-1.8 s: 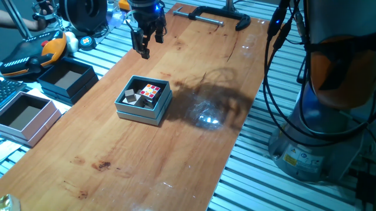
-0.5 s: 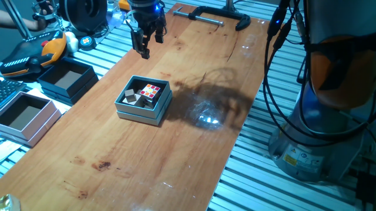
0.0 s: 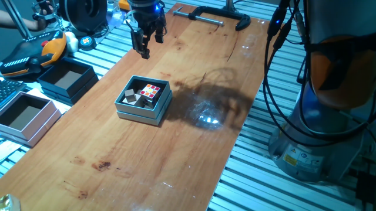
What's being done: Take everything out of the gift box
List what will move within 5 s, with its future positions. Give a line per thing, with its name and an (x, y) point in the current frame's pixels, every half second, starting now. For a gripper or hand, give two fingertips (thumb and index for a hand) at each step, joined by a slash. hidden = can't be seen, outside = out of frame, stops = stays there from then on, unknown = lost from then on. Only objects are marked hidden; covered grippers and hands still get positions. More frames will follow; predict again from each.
human hand: (47, 14)/(51, 7) (47, 14)/(51, 7) (47, 14)/(51, 7) (47, 14)/(51, 7) (47, 14)/(51, 7) (45, 10)/(49, 4) outside outside outside outside (27, 7)/(31, 2)
gripper: (146, 57)/(160, 42) (146, 57)/(160, 42) (150, 57)/(157, 46) (154, 54)/(155, 50) (154, 52)/(155, 52) (154, 53)/(154, 52) (154, 53)/(154, 53) (151, 53)/(151, 53) (130, 63)/(131, 60) (122, 76)/(124, 69) (123, 86)/(126, 78)

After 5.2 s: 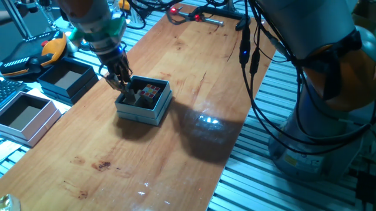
small gray cube: (130, 96) (130, 96) (130, 96) (131, 90) (138, 74) (144, 65) (156, 72) (174, 84) stops
gripper: (124, 90)/(128, 81) (125, 96)/(129, 86) (126, 98)/(130, 88) (128, 92)/(129, 86) (131, 72)/(132, 66) (143, 66)/(145, 60) (141, 68)/(144, 57) (132, 72)/(136, 62) (131, 79)/(136, 69) (138, 87)/(145, 76) (142, 93)/(149, 80)

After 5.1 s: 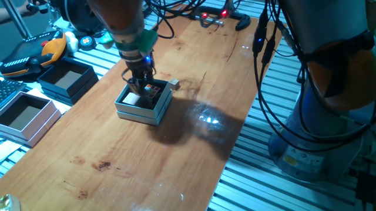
gripper: (143, 94)/(150, 80) (145, 96)/(153, 82) (148, 98)/(155, 84) (149, 99)/(156, 86) (149, 98)/(154, 88) (148, 95)/(153, 87) (146, 96)/(153, 83) (142, 97)/(149, 83) stops

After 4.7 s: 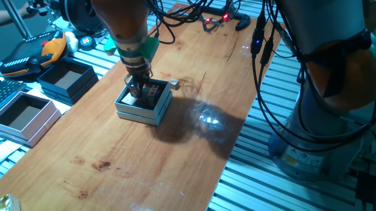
Rubik's cube: (151, 95) (151, 95) (151, 95) (151, 95) (151, 95) (151, 95) (151, 96) (150, 93) (149, 86) (149, 71) (152, 74)
gripper: (140, 96)/(147, 82) (142, 97)/(148, 84) (143, 98)/(150, 85) (143, 95)/(150, 82) (144, 98)/(151, 84) (146, 98)/(152, 85) (146, 100)/(152, 87) (146, 97)/(151, 85) (143, 88)/(149, 76) (144, 72)/(148, 60) (146, 69)/(151, 56)

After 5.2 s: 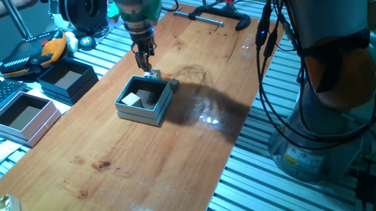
large gray cube: (132, 104) (132, 104) (132, 104) (132, 104) (132, 104) (132, 104) (132, 104) (132, 103) (135, 101) (136, 101) (136, 94)
human hand: outside outside (25, 5)/(30, 1) (27, 7)/(32, 2) (29, 11)/(34, 4) (30, 12)/(35, 5) (31, 12)/(35, 5) (32, 13)/(36, 6) (32, 12)/(36, 5) (32, 12)/(36, 5) (29, 8)/(33, 3)
gripper: (147, 70)/(151, 55) (137, 72)/(143, 59) (130, 82)/(137, 70) (128, 91)/(137, 78) (127, 98)/(137, 85) (125, 101)/(137, 87) (124, 104)/(136, 90) (126, 104)/(138, 90) (129, 102)/(140, 88) (130, 102)/(138, 92) (130, 97)/(137, 87)

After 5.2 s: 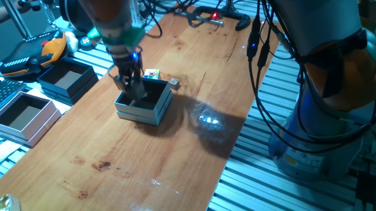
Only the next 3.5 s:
large gray cube: (136, 91) (140, 82) (144, 73) (148, 67) (151, 69) (154, 72) stops
gripper: (131, 92)/(138, 82) (134, 73)/(140, 63) (140, 66)/(144, 56) (145, 68)/(149, 58) (147, 68)/(152, 58) (145, 69)/(151, 56) (131, 66)/(137, 56) (127, 65)/(128, 63)

